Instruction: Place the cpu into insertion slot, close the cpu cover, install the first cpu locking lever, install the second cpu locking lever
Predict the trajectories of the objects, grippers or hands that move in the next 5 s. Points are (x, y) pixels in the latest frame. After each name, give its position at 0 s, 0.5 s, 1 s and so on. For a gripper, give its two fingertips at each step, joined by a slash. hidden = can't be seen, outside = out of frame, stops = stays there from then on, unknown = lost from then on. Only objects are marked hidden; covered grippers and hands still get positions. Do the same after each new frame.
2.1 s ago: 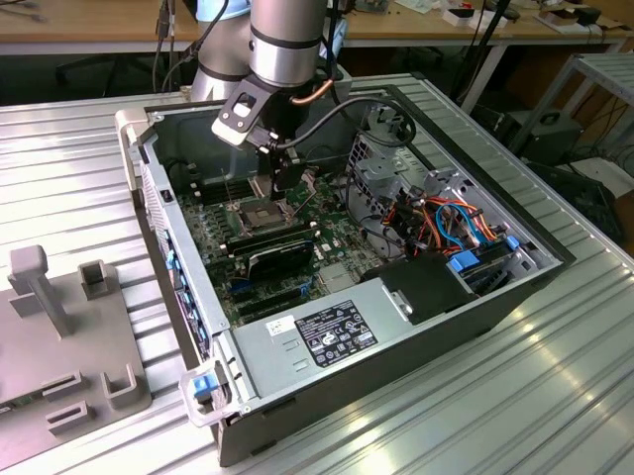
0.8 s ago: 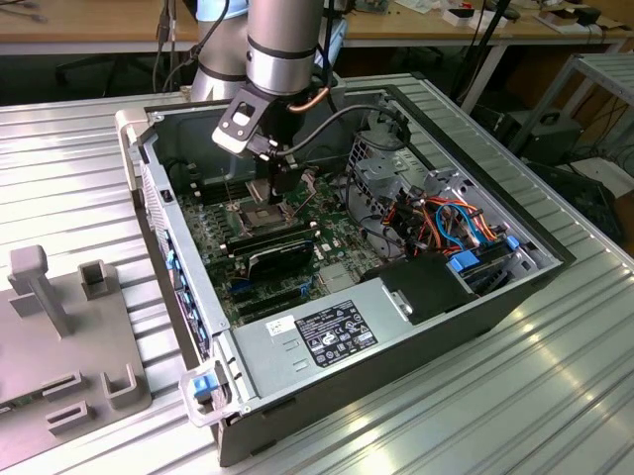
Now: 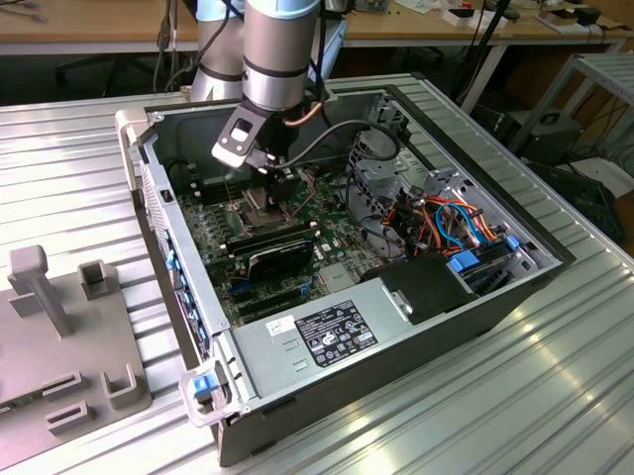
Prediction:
gripper: (272, 213)/(260, 194) (271, 216)/(259, 196) (270, 218)/(259, 199) (270, 219)/(259, 199) (270, 219)/(259, 199) (270, 220)/(258, 201) (269, 223)/(258, 204) stops

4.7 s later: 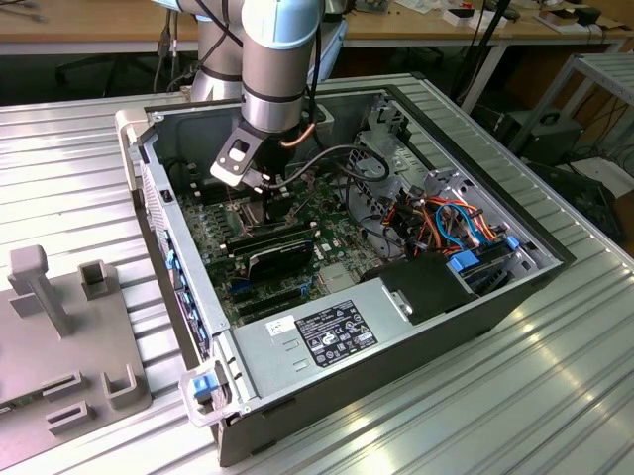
gripper: (270, 227)/(259, 207) (271, 227)/(260, 208) (270, 227)/(259, 208) (270, 228)/(259, 208) (270, 228)/(259, 208) (272, 229)/(258, 205) (272, 229)/(258, 205) (272, 226)/(258, 201) (273, 222)/(259, 198) (271, 217)/(260, 199) (267, 211)/(263, 206)

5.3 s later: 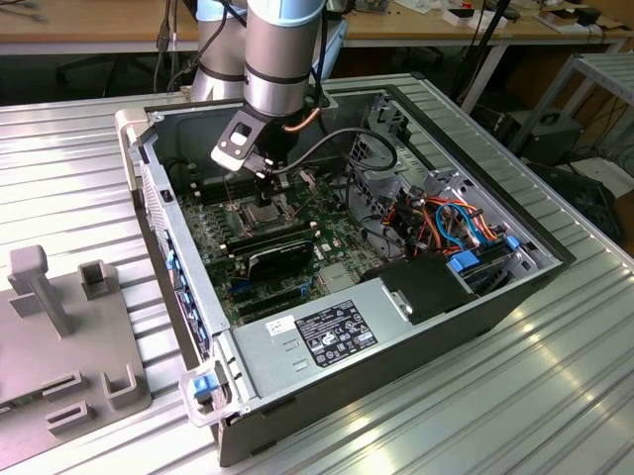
gripper: (265, 208)/(265, 208) (265, 208)/(265, 208) (265, 208)/(265, 208) (265, 208)/(265, 208) (265, 206)/(265, 205) (269, 204)/(268, 203) (273, 201)/(273, 201) (274, 197)/(274, 197) (282, 193)/(282, 193) (290, 191)/(290, 191) (292, 188)/(292, 188)

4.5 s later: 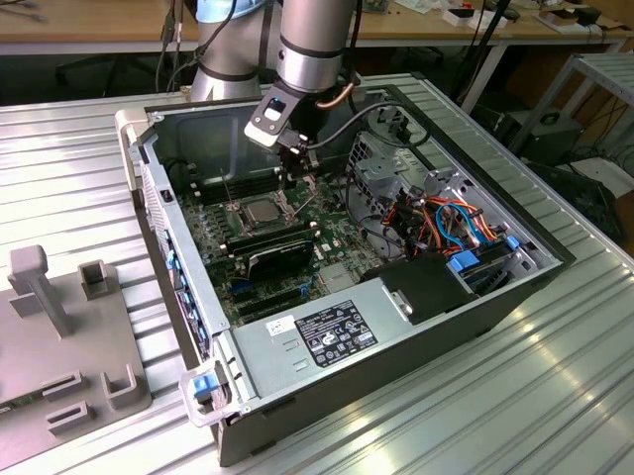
gripper: (290, 191)/(290, 191) (292, 188)/(292, 188) (296, 183)/(296, 183) (304, 181)/(304, 181) (311, 180)/(310, 179) (319, 178)/(319, 177) (325, 177)/(325, 177) (324, 182)/(324, 182) (320, 185)/(320, 185) (316, 186)/(315, 185) (304, 188)/(303, 188)

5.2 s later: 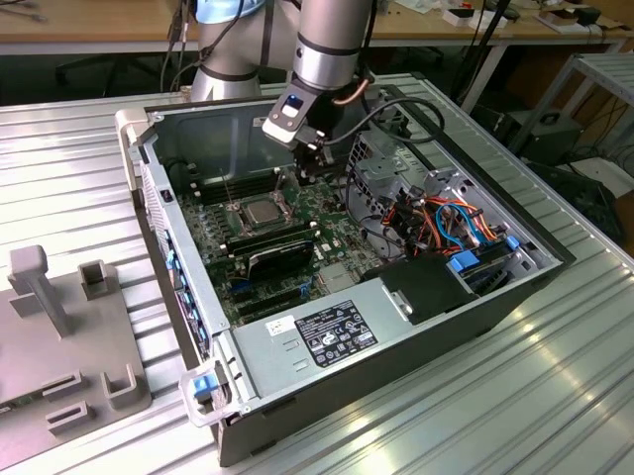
hinged metal CPU cover: (287, 190) (284, 191) (273, 199) (260, 211) stops
gripper: (302, 189)/(302, 188) (299, 189)/(298, 189) (294, 190)/(294, 190) (292, 191)/(291, 191) (285, 192)/(285, 192) (275, 195)/(275, 195) (268, 197)/(268, 197) (260, 200)/(260, 200) (254, 207)/(253, 207) (252, 212)/(252, 212) (252, 213)/(251, 213)

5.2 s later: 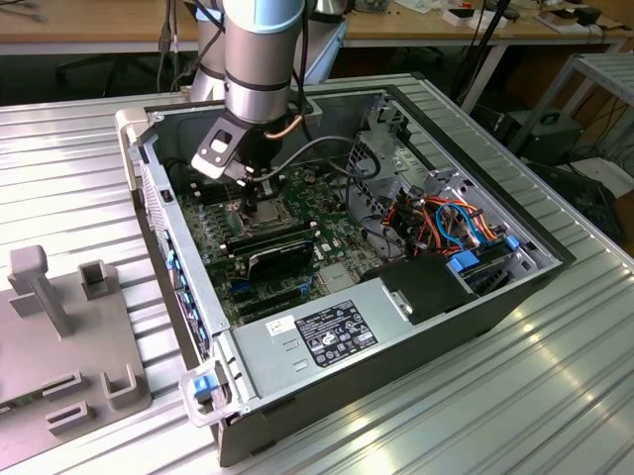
gripper: (251, 215)/(251, 215) (251, 217)/(251, 217) (251, 216)/(251, 216) (249, 219)/(249, 219) (250, 218)/(250, 217) (252, 216)/(252, 216) (270, 212)/(270, 212) stops

